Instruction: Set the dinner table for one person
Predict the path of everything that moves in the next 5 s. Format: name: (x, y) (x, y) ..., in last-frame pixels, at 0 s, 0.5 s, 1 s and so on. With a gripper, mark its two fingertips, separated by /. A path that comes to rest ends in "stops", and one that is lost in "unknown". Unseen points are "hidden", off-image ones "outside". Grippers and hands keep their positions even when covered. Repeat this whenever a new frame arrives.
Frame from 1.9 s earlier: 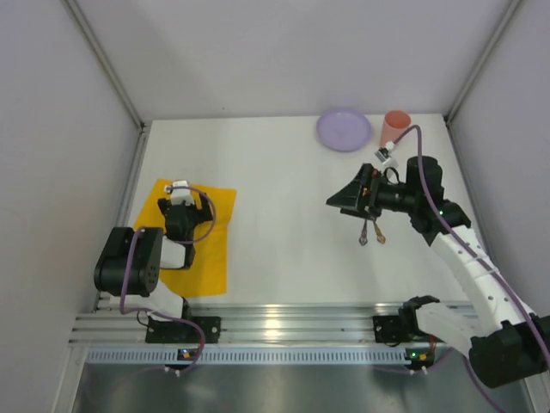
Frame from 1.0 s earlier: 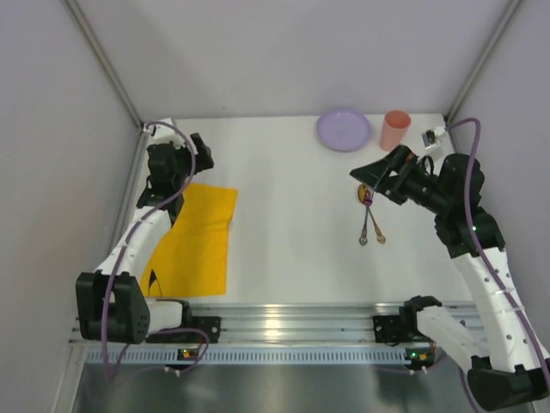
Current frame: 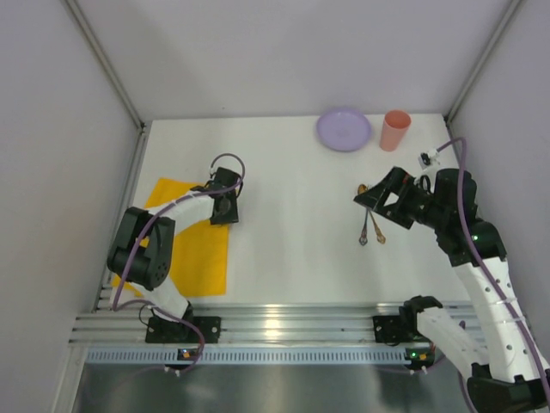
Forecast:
yellow cloth placemat: (182, 238) (191, 235) (258, 211) (277, 205) (277, 205) (277, 204) (278, 203) (278, 206) (275, 213) (271, 221) (272, 223)
robot's left gripper: (222, 222)/(232, 221) (234, 206)/(234, 206) (304, 175)/(330, 170) (259, 179)/(286, 172) (214, 203)/(239, 194) (220, 206)/(238, 200) (234, 202)/(234, 202) (224, 204)/(224, 204) (189, 214)/(189, 214) (185, 219)/(185, 219) (165, 214)/(193, 204)
robot's right gripper: (357, 198)/(378, 209) (360, 200)/(383, 212) (364, 201)/(388, 212) (351, 202)/(375, 214) (323, 182)/(345, 192) (311, 203)/(335, 209) (307, 208)/(319, 210) (325, 214)/(325, 214) (341, 215)/(341, 215) (349, 230)/(349, 230) (339, 206)/(364, 210)

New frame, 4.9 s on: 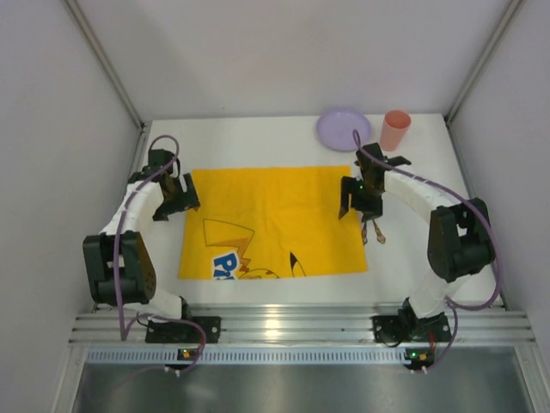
metal fork: (366, 214) (366, 214) (366, 214) (366, 214) (366, 214) (368, 209) (366, 194) (361, 189) (359, 191) (293, 194) (246, 207)
robot's left gripper: (168, 218)/(194, 209) (180, 182)/(203, 167) (188, 191)/(212, 179) (186, 203)/(211, 193) (188, 207)/(213, 198) (233, 194)/(257, 193) (315, 202)/(328, 203) (344, 213)/(353, 213) (357, 220)/(357, 220) (300, 224)/(300, 224) (242, 235)/(242, 235)
robot's right gripper: (341, 216)/(362, 219) (368, 200)/(397, 205) (371, 222)/(381, 223) (364, 215)/(370, 216) (365, 215)/(366, 216) (372, 210)/(372, 210) (368, 192)/(368, 192) (360, 191)/(360, 191) (358, 192)/(358, 192) (348, 188)/(368, 198) (346, 189)/(366, 199)

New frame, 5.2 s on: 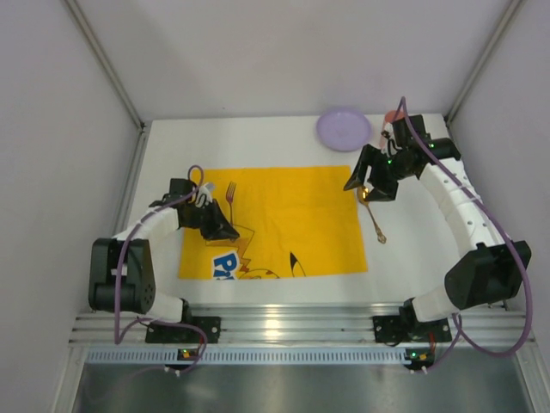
metal fork: (231, 212) (224, 220) stops
gold spoon: (371, 213) (371, 213) (371, 213) (371, 213) (373, 213) (374, 212) (370, 208) (348, 209) (334, 218) stops
robot's left gripper: (238, 235)/(238, 235) (230, 237)/(232, 234) (204, 238)/(226, 224) (203, 229)/(226, 216) (202, 229)/(226, 218) (201, 233)/(225, 222) (202, 231)/(226, 220) (203, 226)/(226, 215) (200, 228)/(224, 217) (200, 227)/(225, 216) (205, 229)/(229, 218)
robot's right gripper: (346, 189)/(365, 199) (346, 191)/(365, 201) (350, 194)/(370, 202) (373, 212)/(387, 217) (367, 207)/(379, 210) (372, 209)/(373, 209) (371, 201)/(371, 201) (335, 204)/(335, 204) (329, 215)/(337, 214) (320, 166)/(342, 169) (350, 143)/(365, 152)

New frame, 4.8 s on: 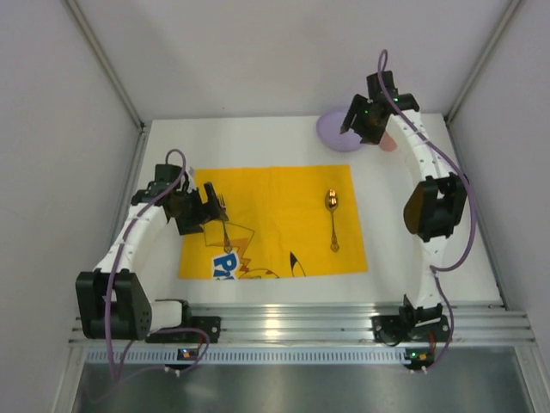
purple plate: (344, 130) (344, 130) (343, 130) (337, 131) (326, 125) (294, 176) (275, 215) (273, 219) stops
robot's left gripper: (203, 230)/(227, 219) (207, 228)/(230, 217) (209, 226)/(232, 215) (210, 218)/(233, 208) (211, 213)/(233, 202) (205, 203)/(228, 193) (199, 216)/(223, 206) (198, 225)/(223, 215) (199, 229)/(224, 219) (202, 230)/(226, 220) (205, 234)/(229, 223)
robot's right gripper: (342, 134)/(359, 142) (346, 144)/(360, 154) (352, 143)/(361, 150) (357, 145)/(357, 145) (351, 141)/(351, 141) (322, 171)/(322, 171) (305, 214)/(305, 214) (292, 220)/(308, 221) (312, 150)/(331, 153) (394, 101)/(408, 113) (401, 119)/(413, 132)

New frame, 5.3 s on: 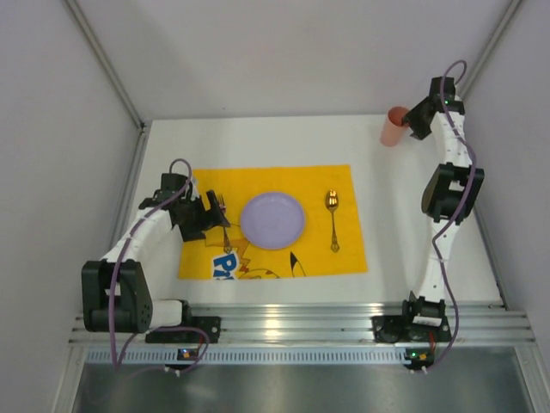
pink cup: (395, 126) (400, 109) (330, 104) (333, 161) (338, 171) stops
robot's left gripper: (206, 236)/(229, 225) (207, 236)/(229, 225) (208, 235)/(230, 224) (208, 234)/(231, 223) (209, 233)/(231, 223) (209, 232)/(231, 222) (209, 233)/(231, 223) (206, 231)/(229, 220) (198, 217)/(225, 207) (173, 214)/(204, 209) (152, 219)/(184, 208)
robot's right gripper: (403, 126)/(411, 134) (412, 115)/(412, 115) (336, 118)/(336, 118) (347, 157)/(348, 157) (351, 169)/(352, 169) (343, 171)/(357, 174) (345, 137)/(362, 143) (363, 184)/(391, 189) (366, 229)/(390, 233) (366, 243)/(388, 245) (365, 253)/(387, 251)

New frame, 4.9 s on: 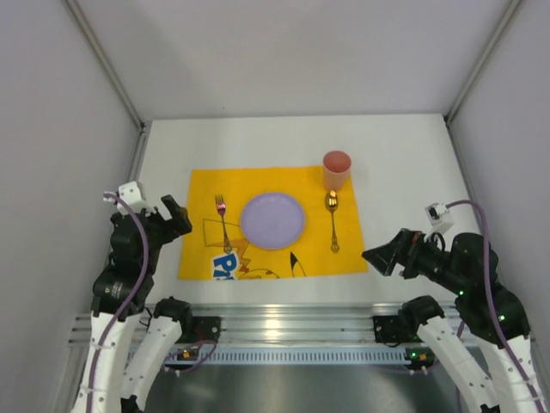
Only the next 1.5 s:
robot's right gripper: (364, 252)/(386, 251) (371, 252)/(395, 251) (360, 253)/(385, 256) (355, 244)/(380, 246)

